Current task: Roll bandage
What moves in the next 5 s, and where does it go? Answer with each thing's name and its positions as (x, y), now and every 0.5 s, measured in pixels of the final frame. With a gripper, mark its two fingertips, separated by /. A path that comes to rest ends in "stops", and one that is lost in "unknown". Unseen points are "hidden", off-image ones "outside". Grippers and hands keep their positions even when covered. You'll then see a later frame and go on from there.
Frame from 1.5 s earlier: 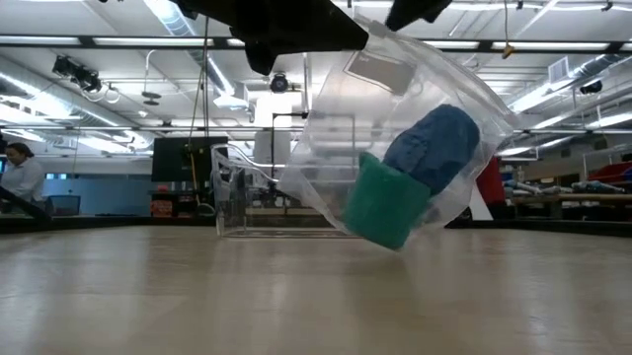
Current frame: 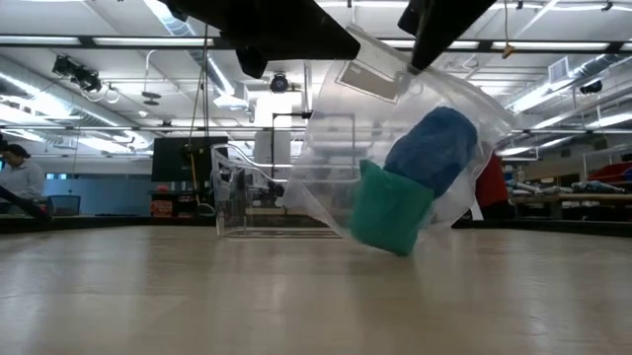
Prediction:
clear zip bag: (393, 144) (386, 147) (379, 151) (373, 154) (373, 155) (372, 158) (370, 162) (368, 164) (378, 127) (378, 77) (363, 93)
green bandage roll: (390, 210) (389, 212) (388, 214) (387, 216) (387, 216) (386, 216) (384, 217) (383, 217) (358, 185) (346, 127) (339, 133)
blue bandage roll: (431, 155) (423, 157) (416, 158) (410, 160) (408, 160) (406, 160) (405, 161) (407, 160) (398, 133) (388, 88) (373, 107)
robot's left gripper: (357, 49)/(357, 49) (348, 60)/(348, 60) (343, 64)/(343, 64) (342, 61)/(342, 61) (342, 61)/(342, 61) (338, 65)/(338, 65) (329, 75)/(329, 75) (327, 78)/(327, 78) (327, 60)/(327, 60) (349, 5)/(350, 5) (351, 24)/(351, 24)
robot's right gripper: (417, 68)/(417, 68) (480, 84)/(480, 84) (455, 80)/(452, 82) (436, 111)/(425, 112) (424, 113)/(414, 113) (416, 121)/(415, 121) (437, 133)/(437, 133) (465, 143)/(465, 143) (467, 123)/(460, 124) (471, 38)/(466, 44) (480, 74)/(474, 77)

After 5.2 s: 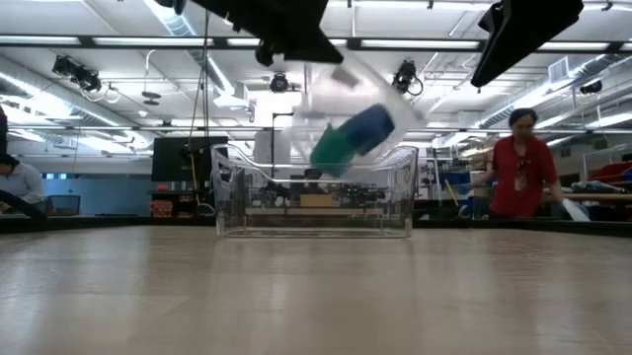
clear zip bag: (355, 116) (344, 176) (340, 188) (338, 190) (337, 191) (327, 185) (322, 179) (336, 183) (349, 192) (347, 199) (338, 205)
green bandage roll: (333, 153) (340, 201) (339, 211) (337, 212) (334, 212) (326, 209) (324, 209) (333, 212) (339, 208) (339, 208) (333, 210)
blue bandage roll: (364, 131) (360, 169) (357, 176) (353, 176) (350, 176) (331, 171) (319, 166) (340, 169) (360, 177) (364, 187) (362, 200)
clear plastic bin: (314, 194) (314, 194) (314, 194) (314, 194) (314, 194) (314, 194) (314, 194) (314, 194) (314, 194) (309, 194) (297, 194)
robot's left gripper: (342, 57)/(342, 57) (318, 122)/(318, 122) (295, 171)/(295, 171) (293, 182)/(294, 182) (291, 169)/(294, 170) (274, 180)/(276, 182) (269, 187)/(270, 187) (278, 175)/(280, 175) (321, 124)/(324, 121) (353, 158)/(360, 159) (327, 201)/(332, 202)
robot's right gripper: (481, 83)/(476, 85) (468, 72)/(464, 75) (461, 67)/(458, 69) (459, 66)/(456, 68) (452, 64)/(450, 66) (445, 61)/(443, 63) (439, 54)/(437, 56) (440, 54)/(438, 56) (440, 54)/(438, 56) (435, 47)/(433, 50) (433, 45)/(432, 48)

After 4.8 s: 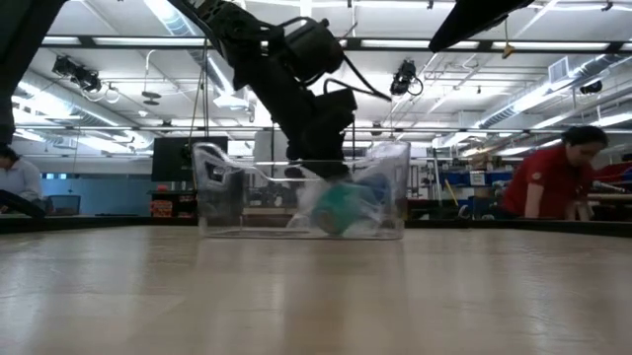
clear zip bag: (341, 204) (333, 205) (326, 206) stops
green bandage roll: (337, 209) (328, 211) (319, 213) (314, 214) stops
blue bandage roll: (364, 198) (358, 202) (352, 207) stops
clear plastic bin: (301, 194) (291, 194) (281, 194) (275, 194) stops
robot's left gripper: (346, 187)/(353, 187) (324, 199)/(328, 200) (319, 173)/(322, 174) outside outside (243, 29)/(234, 9) (162, 33)/(133, 7) (140, 42)/(104, 17) (156, 53)/(128, 31) (156, 55)/(128, 32) (152, 19)/outside
robot's right gripper: (434, 46)/(432, 49) (433, 45)/(432, 47) (435, 44)/(433, 46) outside outside outside outside outside outside outside outside

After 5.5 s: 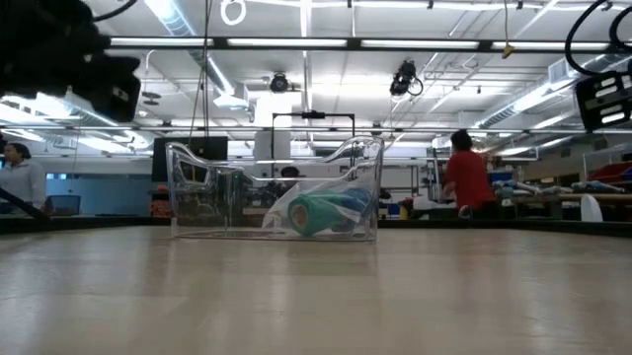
robot's left gripper: (138, 54)/(109, 32) (118, 94)/(87, 78) (117, 62)/(86, 42) (117, 62)/(86, 42) (117, 64)/(86, 44) (118, 59)/(87, 39) (131, 65)/(106, 56) (134, 52)/(111, 44) stops
robot's right gripper: outside (561, 98)/(557, 100) (523, 104)/(521, 106) (490, 95)/(490, 97) (492, 120)/(493, 121) stops

